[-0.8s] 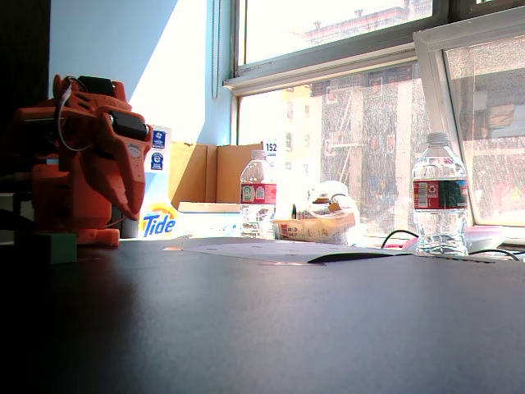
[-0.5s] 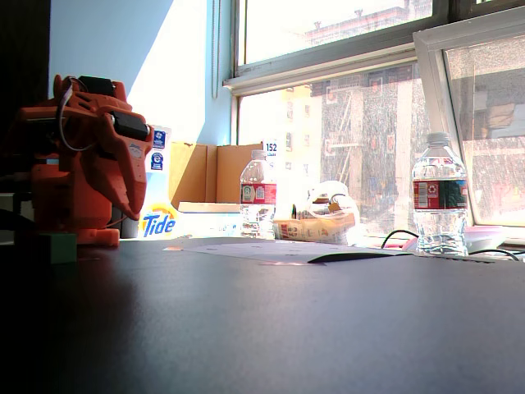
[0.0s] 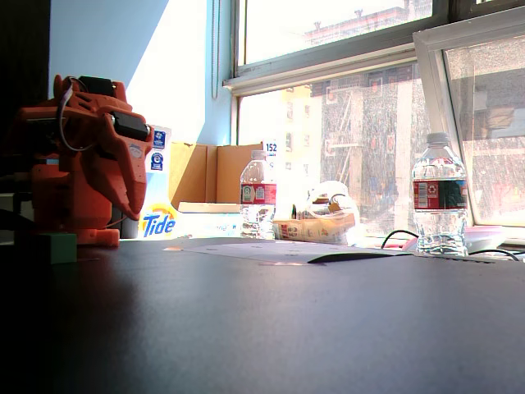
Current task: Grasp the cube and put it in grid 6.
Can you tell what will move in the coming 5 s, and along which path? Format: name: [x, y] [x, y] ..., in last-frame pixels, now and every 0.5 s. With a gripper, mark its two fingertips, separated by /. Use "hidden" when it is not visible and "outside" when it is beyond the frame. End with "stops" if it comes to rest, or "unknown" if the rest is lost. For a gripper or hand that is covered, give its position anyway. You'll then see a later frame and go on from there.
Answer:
green cube: [56, 248] [56, 248] [56, 248] [56, 248] [56, 248] [56, 248] [56, 248] [56, 248] [70, 227] [119, 191] [198, 163]
orange gripper: [134, 220]/[137, 218] [134, 220]/[137, 218] [119, 227]/[127, 221] [101, 229]/[116, 220] [75, 228]/[100, 221] [54, 233]/[82, 232] [45, 243]/[75, 245] [39, 253]/[69, 258] [54, 232]/[83, 236] [104, 195]/[132, 199] [183, 167]/[211, 173]

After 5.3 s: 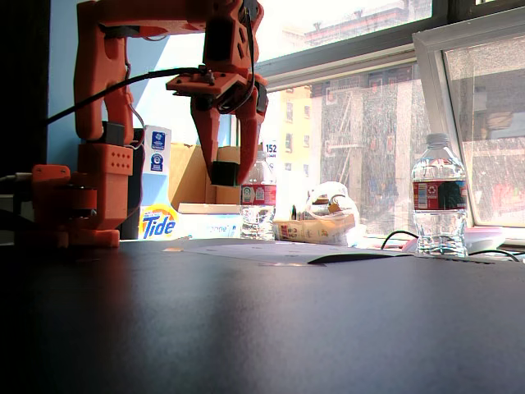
green cube: [225, 174] [231, 197] [244, 227] [243, 232] [241, 237] [239, 242] stops
orange gripper: [212, 181]/[240, 185] [217, 204]/[244, 209] [231, 231]/[258, 238] [223, 198]/[243, 201] [215, 165]/[229, 164] [207, 132]/[214, 127] [164, 108]/[169, 102] [134, 176]/[137, 171] [134, 207]/[136, 202] [140, 224]/[143, 218] [146, 236]/[148, 230]

